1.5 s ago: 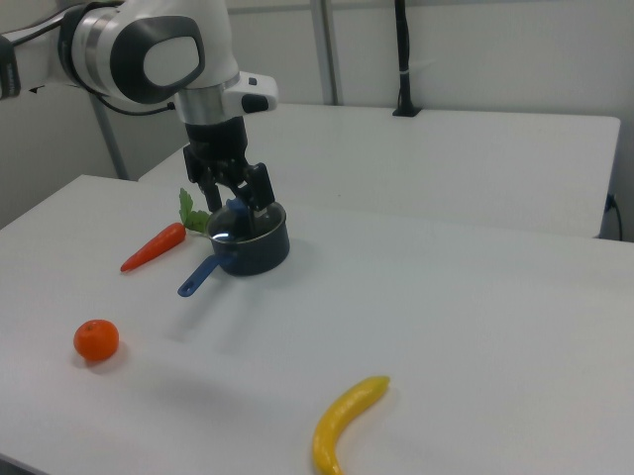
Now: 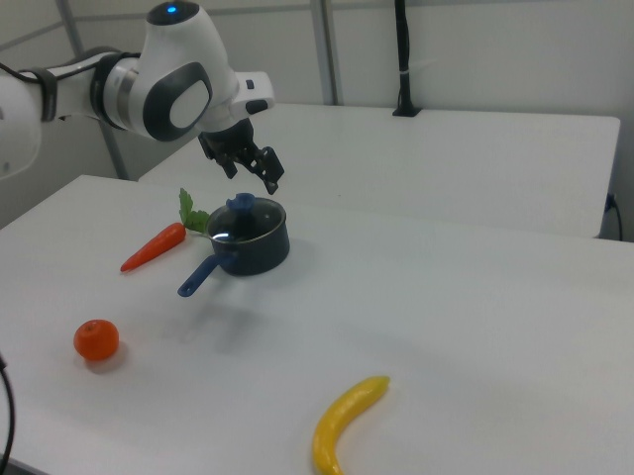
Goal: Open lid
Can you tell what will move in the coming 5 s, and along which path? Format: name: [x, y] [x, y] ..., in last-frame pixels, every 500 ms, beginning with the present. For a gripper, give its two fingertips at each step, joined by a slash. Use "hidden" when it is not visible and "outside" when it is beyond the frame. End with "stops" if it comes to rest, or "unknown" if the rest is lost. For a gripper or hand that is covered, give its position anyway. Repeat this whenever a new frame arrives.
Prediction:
glass lid with blue knob: [247, 219] [247, 219] [247, 219] [247, 219] [247, 213] [248, 200] [248, 186] [260, 177] [295, 191] [331, 233] [363, 272]
gripper: [271, 190]/[234, 175] [264, 193]/[229, 181] [267, 197]/[232, 187] [260, 199]/[227, 189] [255, 206]/[225, 198] [252, 205]/[229, 199] [254, 183]/[230, 177] [261, 162]/[237, 155] [322, 171]/[298, 160] [387, 211]/[361, 198] [375, 260]/[350, 246]

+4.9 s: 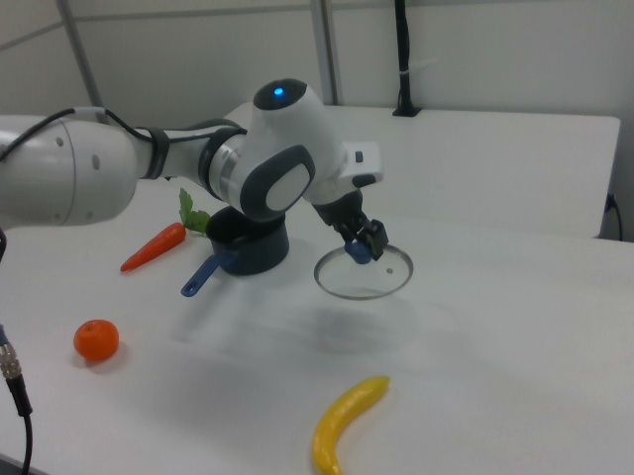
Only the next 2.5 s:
glass lid with blue knob: [364, 270] [362, 291] [360, 304] [360, 308] stops
gripper: [375, 255]/[351, 241] [372, 284]/[349, 271] [370, 294]/[347, 280] [371, 299]/[344, 283] [362, 295]/[328, 274] [294, 243]/[257, 222]

